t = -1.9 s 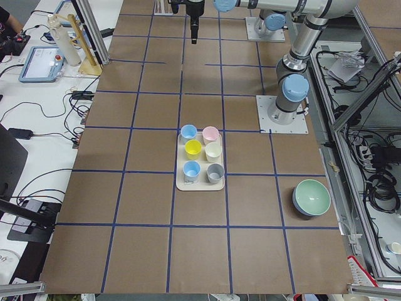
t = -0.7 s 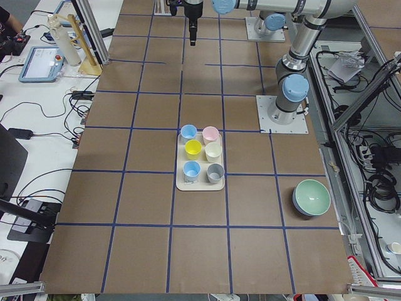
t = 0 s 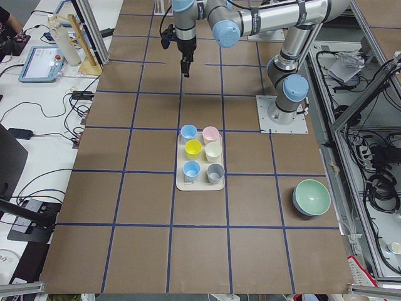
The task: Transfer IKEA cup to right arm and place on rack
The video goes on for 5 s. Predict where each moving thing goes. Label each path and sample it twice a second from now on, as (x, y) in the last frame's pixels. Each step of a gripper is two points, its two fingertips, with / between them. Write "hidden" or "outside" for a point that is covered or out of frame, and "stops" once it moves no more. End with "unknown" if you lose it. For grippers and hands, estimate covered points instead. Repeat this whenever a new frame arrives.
light blue cup: (189, 134) (189, 134) (189, 134) (189, 134) (189, 134) (188, 131) (187, 121) (186, 110) (186, 67) hidden hidden
robot's left gripper: (187, 75)/(191, 61) (183, 110)/(192, 97) (181, 132)/(194, 120) (180, 139)/(193, 128) (179, 144)/(191, 133) (182, 142)/(188, 137) (183, 139)/(183, 138) (182, 117)/(182, 117) (184, 76)/(184, 76) (183, 33)/(183, 33) outside

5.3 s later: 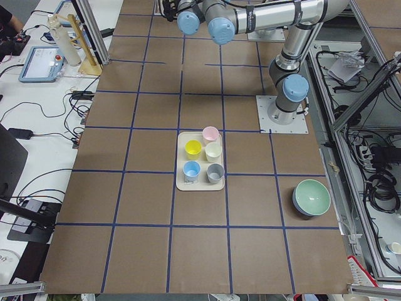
robot's left gripper: outside outside outside outside outside outside outside outside (192, 2)/outside (190, 23)/(186, 2) (189, 40)/(187, 23)

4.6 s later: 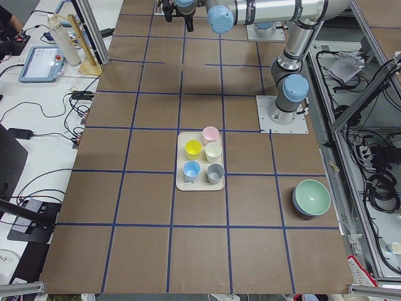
robot's left gripper: (189, 26)/(186, 5) (189, 41)/(187, 25) (189, 47)/(187, 34) stops

